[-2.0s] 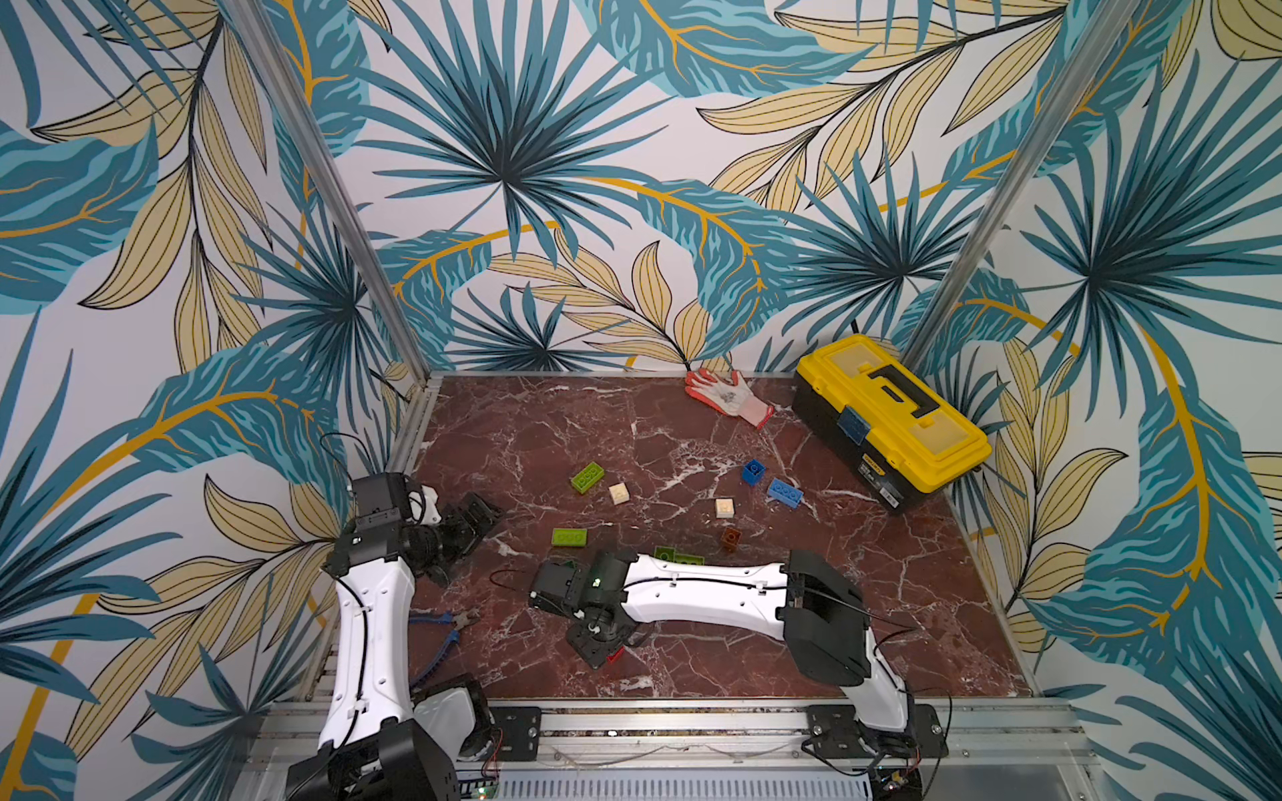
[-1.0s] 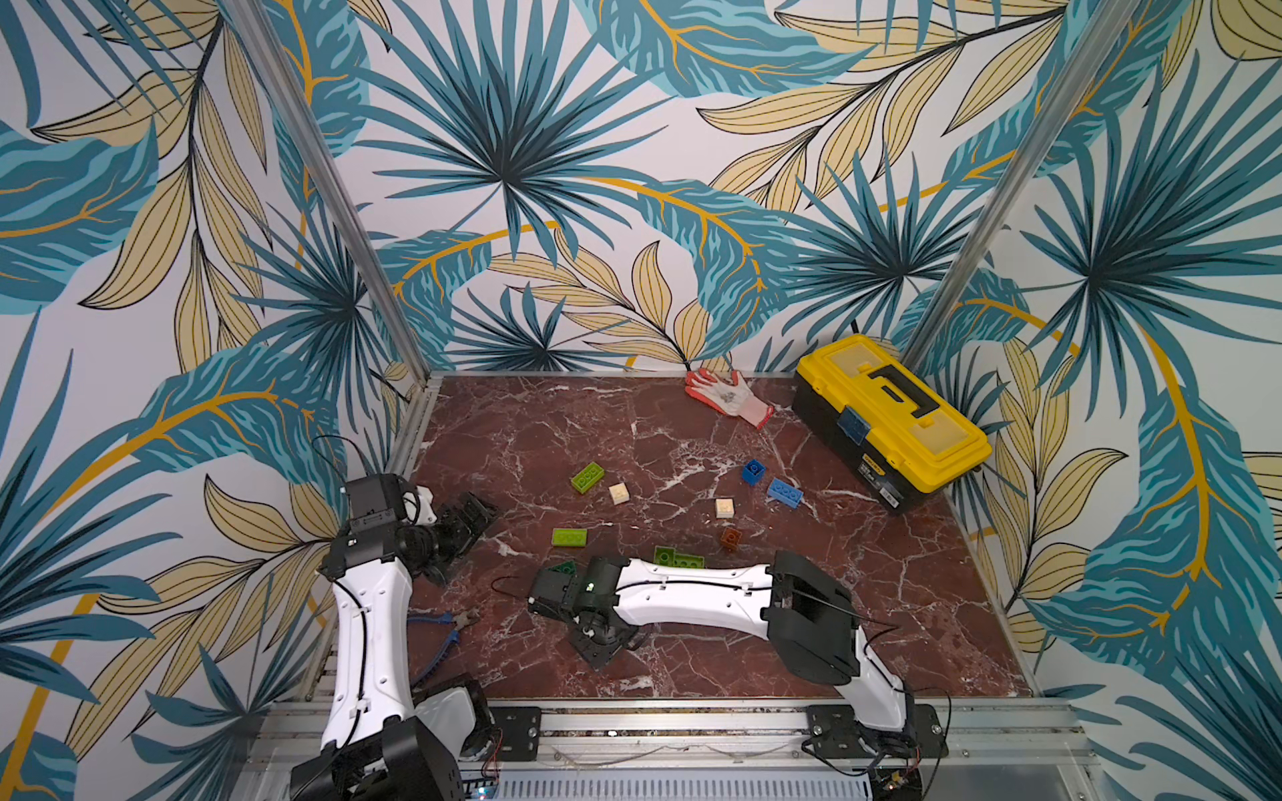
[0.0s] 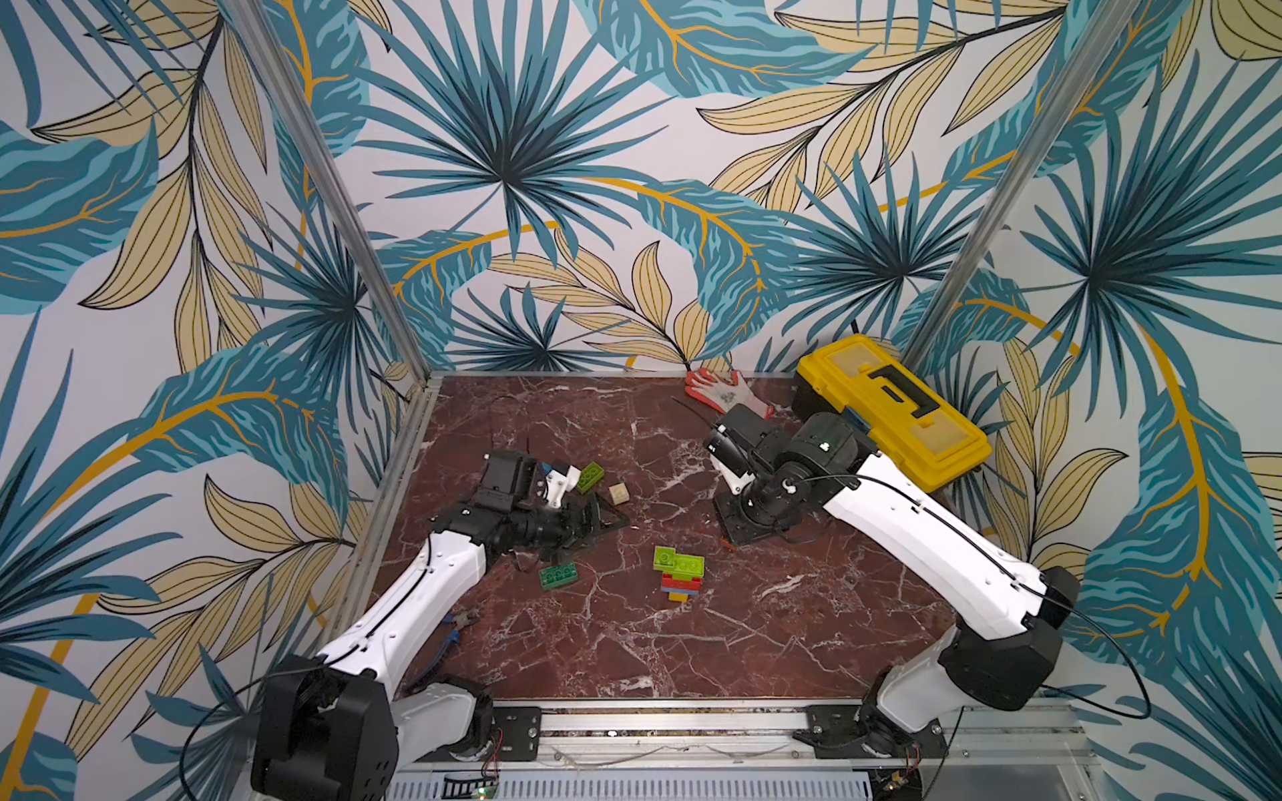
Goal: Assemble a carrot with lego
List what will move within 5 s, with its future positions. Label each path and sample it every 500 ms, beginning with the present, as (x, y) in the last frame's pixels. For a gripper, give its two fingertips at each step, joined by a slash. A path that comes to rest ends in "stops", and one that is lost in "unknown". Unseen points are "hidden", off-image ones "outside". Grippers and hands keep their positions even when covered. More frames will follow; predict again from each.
robot's left gripper: (596, 545)/(627, 520) (628, 555)/(654, 540) (639, 557)/(662, 545) (644, 564)/(667, 554) stops
robot's right gripper: (726, 532)/(744, 527) (704, 544)/(721, 544) (697, 546)/(714, 547) (699, 552)/(716, 553) (699, 558)/(716, 560) stops

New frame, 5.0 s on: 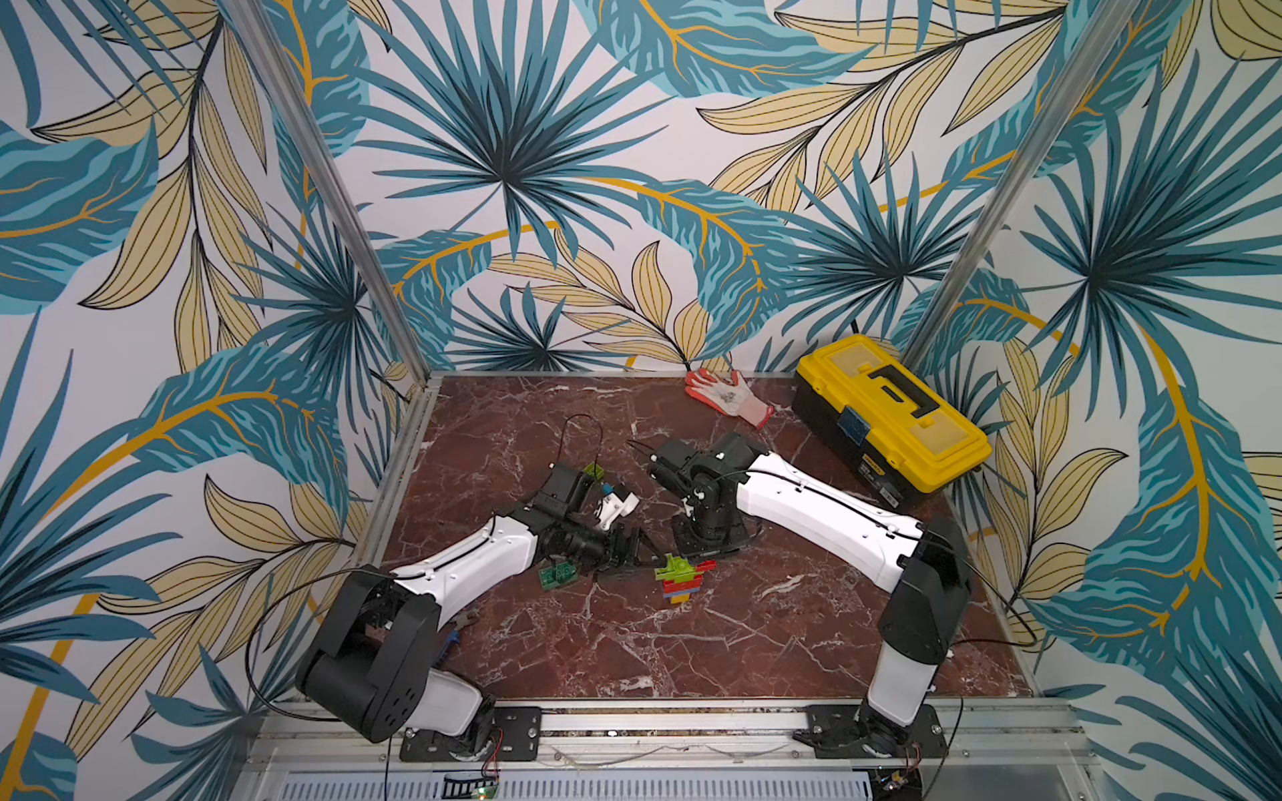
robot's left gripper: (639, 573)/(665, 563) (634, 574)/(663, 564) (630, 575)/(662, 565) (629, 574)/(662, 563) (630, 570)/(664, 559) (628, 569)/(664, 559) (583, 525)/(618, 509) (566, 517)/(602, 497) (553, 516)/(588, 492) stops
robot's right gripper: (693, 562)/(711, 558) (690, 565)/(711, 560) (685, 568)/(714, 561) (684, 567)/(714, 560) (687, 564)/(719, 556) (686, 557)/(725, 548) (712, 557)/(768, 545) (665, 625)/(717, 594) (680, 607)/(730, 588) (661, 607)/(709, 585) (658, 597)/(698, 578)

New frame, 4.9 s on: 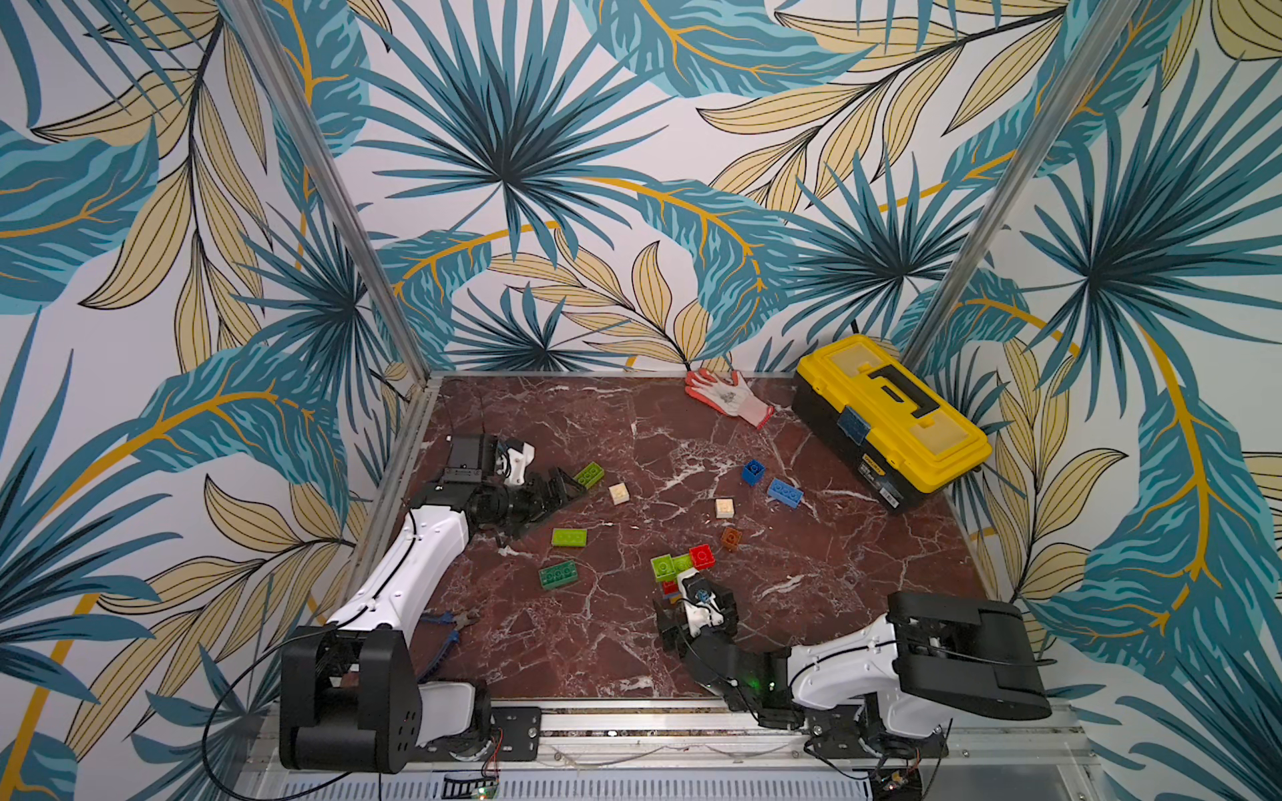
small red brick: (701, 557) (698, 552) (695, 549) (742, 543) (825, 533) hidden hidden hidden (841, 565) stops
lime, red, blue and yellow brick assembly: (677, 577) (674, 577) (672, 576) (718, 571) (797, 566) (820, 584) stops
robot's right gripper: (657, 600)/(700, 579) (659, 589)/(695, 573) (660, 585)/(692, 570) (685, 550)/(719, 538) (786, 562)/(824, 563) (809, 594)/(846, 603) (806, 582)/(840, 595) (802, 589)/(836, 602) (812, 562)/(866, 581) (743, 484)/(792, 485) (736, 477)/(772, 467)

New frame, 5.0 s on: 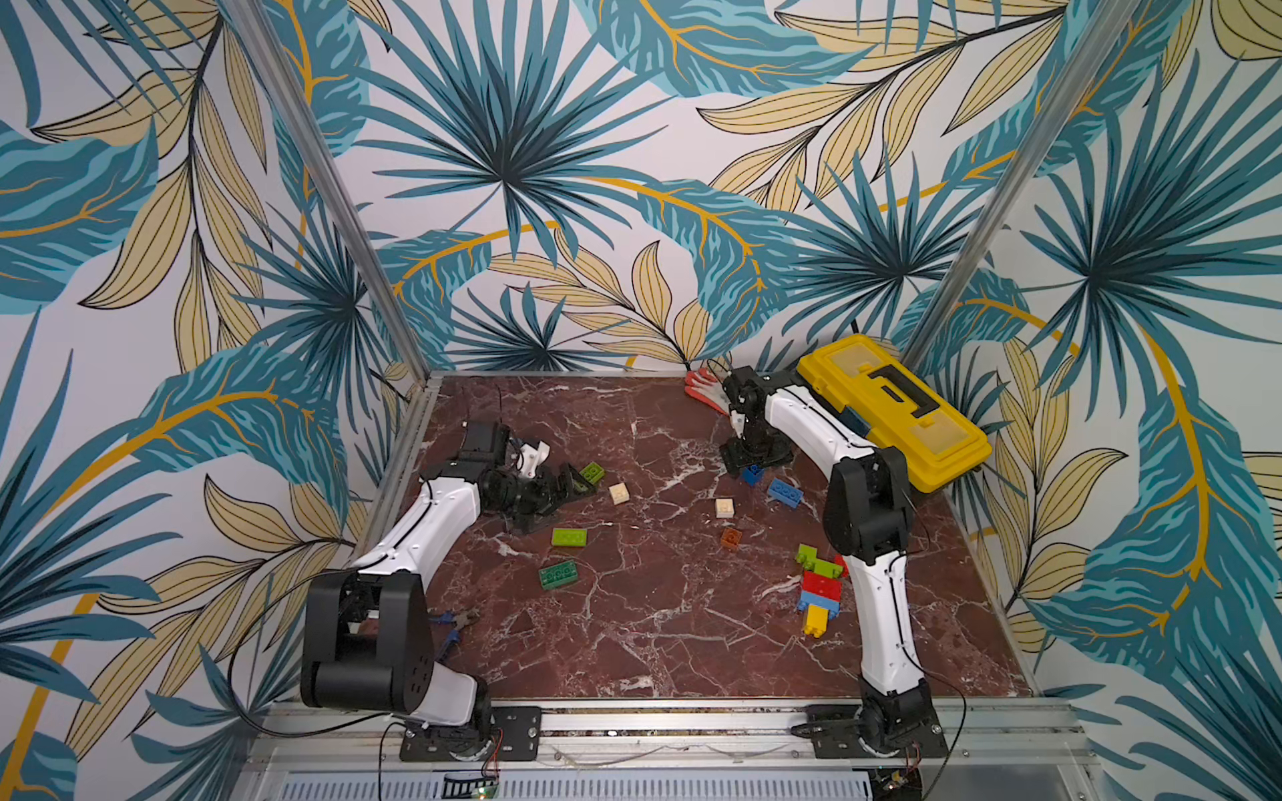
dark blue square brick: (751, 473) (751, 473) (752, 474) (744, 475) (704, 520) (658, 580) (654, 579) (650, 578) stops
robot's left gripper: (563, 516)/(595, 491) (557, 516)/(589, 491) (554, 515)/(586, 489) (553, 516)/(584, 489) (542, 528)/(577, 501) (539, 529)/(575, 502) (531, 528)/(567, 500) stops
robot's right gripper: (736, 477)/(772, 467) (742, 471)/(768, 463) (746, 472)/(760, 468) (747, 470)/(760, 466) (693, 527)/(707, 519) (649, 578)/(662, 569) (638, 572)/(652, 564) (633, 579)/(653, 567) (642, 553)/(687, 526) (765, 516)/(805, 492) (777, 509)/(802, 491)

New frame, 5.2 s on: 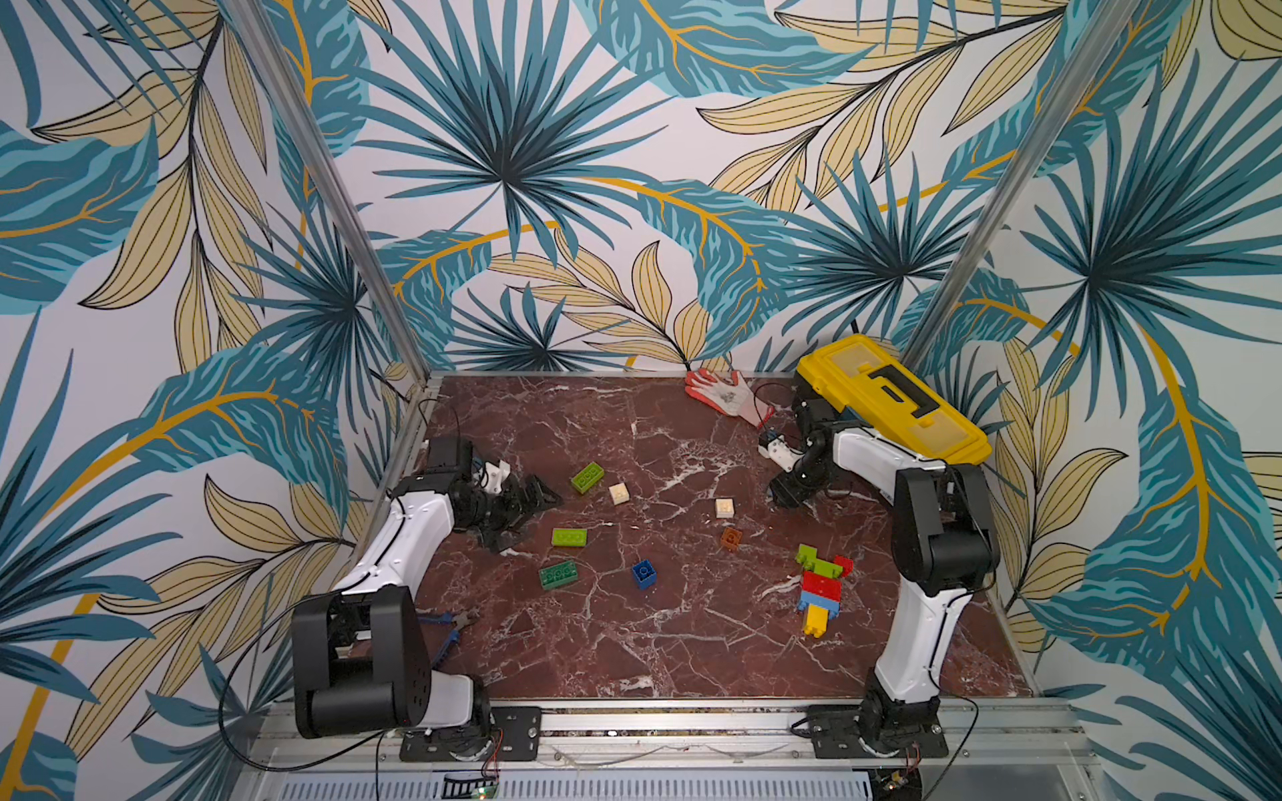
light blue long brick: hidden hidden (711, 517) (690, 536) (663, 560) (650, 575) stops
robot's right gripper: (777, 503)/(798, 487) (780, 496)/(790, 489) (719, 501)/(731, 493) (641, 557)/(655, 549) (635, 562)/(650, 555) (635, 574)/(650, 566) stops

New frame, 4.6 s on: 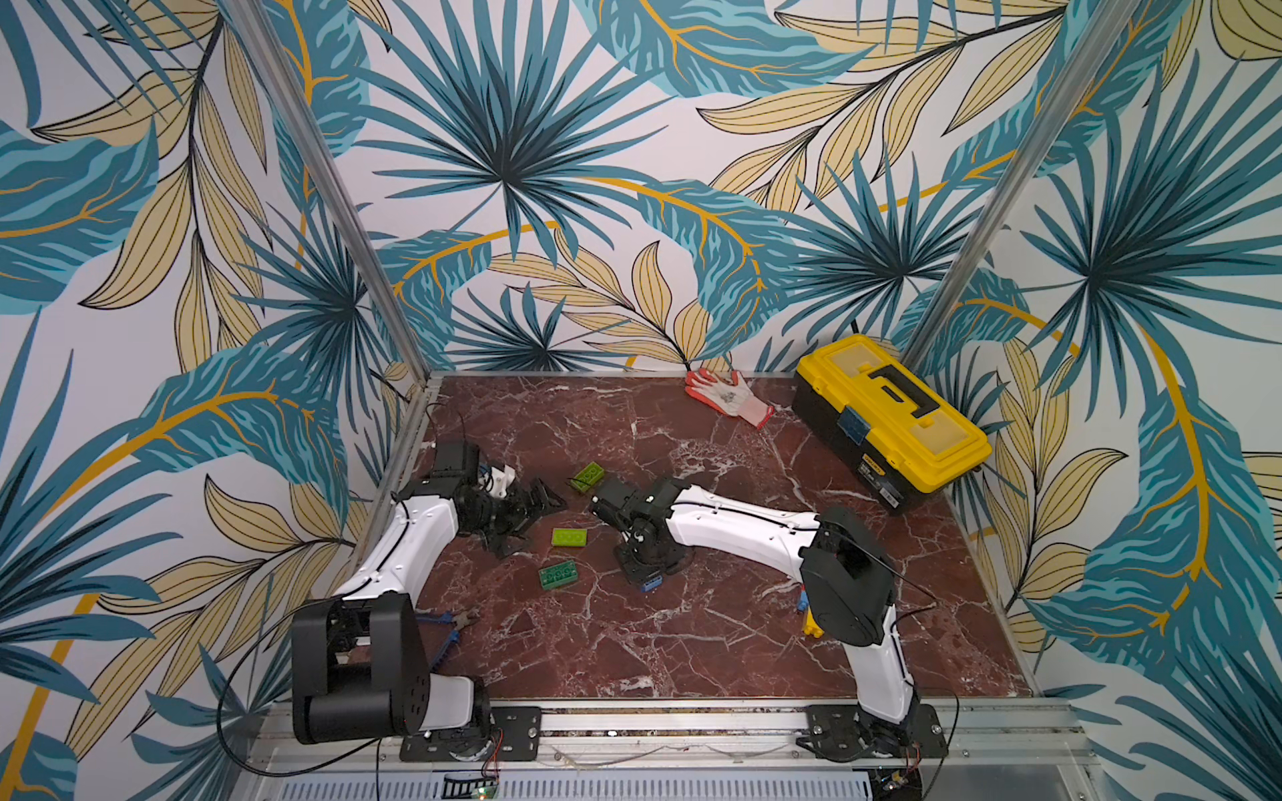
robot's left gripper: (535, 539)/(567, 506) (535, 539)/(567, 506) (528, 538)/(560, 504) (525, 539)/(556, 504) (517, 542)/(551, 507) (474, 539)/(500, 494) (470, 541)/(491, 496) stops
robot's right gripper: (639, 577)/(653, 570) (640, 579)/(653, 570) (658, 575)/(663, 560) (666, 586)/(671, 564) (657, 569)/(671, 517) (577, 555)/(580, 511) (556, 599)/(555, 567) (556, 595)/(557, 564) (564, 596)/(566, 564) (557, 584)/(560, 551) (561, 586)/(564, 557)

